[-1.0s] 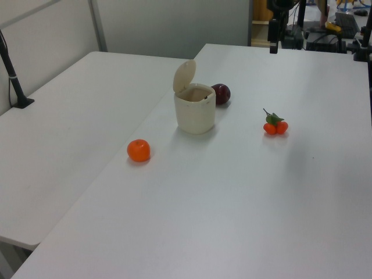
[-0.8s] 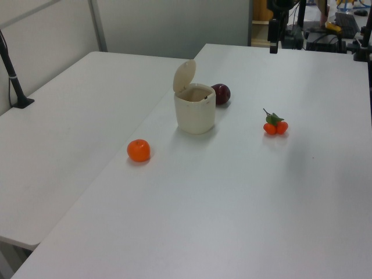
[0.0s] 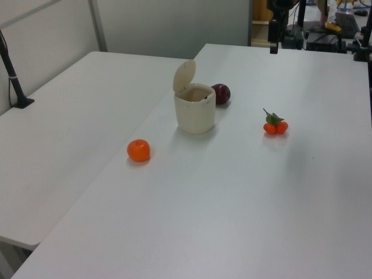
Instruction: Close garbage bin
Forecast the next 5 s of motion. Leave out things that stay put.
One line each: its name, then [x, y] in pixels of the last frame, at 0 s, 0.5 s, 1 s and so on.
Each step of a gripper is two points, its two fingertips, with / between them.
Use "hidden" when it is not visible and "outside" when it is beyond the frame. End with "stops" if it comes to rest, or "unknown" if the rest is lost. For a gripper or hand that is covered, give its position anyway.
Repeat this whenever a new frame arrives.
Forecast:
small cream garbage bin with hinged lid: [194, 100] [194, 100] [194, 100] [194, 100] [194, 100] [194, 100] [194, 100] [195, 104] [195, 108] stops
gripper: [280, 42]/[274, 53] [278, 50]/[276, 53] [272, 51]/[272, 51] [229, 49]/[229, 49] [198, 49]/[198, 49] [184, 53]/[184, 53] [183, 59]/[183, 59] [194, 73]/[194, 73] [200, 88]/[200, 89] [202, 95]/[202, 95] [202, 94]/[202, 94]

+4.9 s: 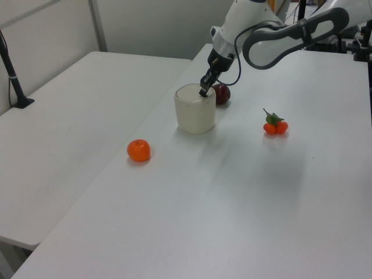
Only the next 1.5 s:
gripper: [202, 95]/[202, 95] [212, 84]/[212, 84] [264, 57]/[264, 57] [284, 44]/[281, 48]

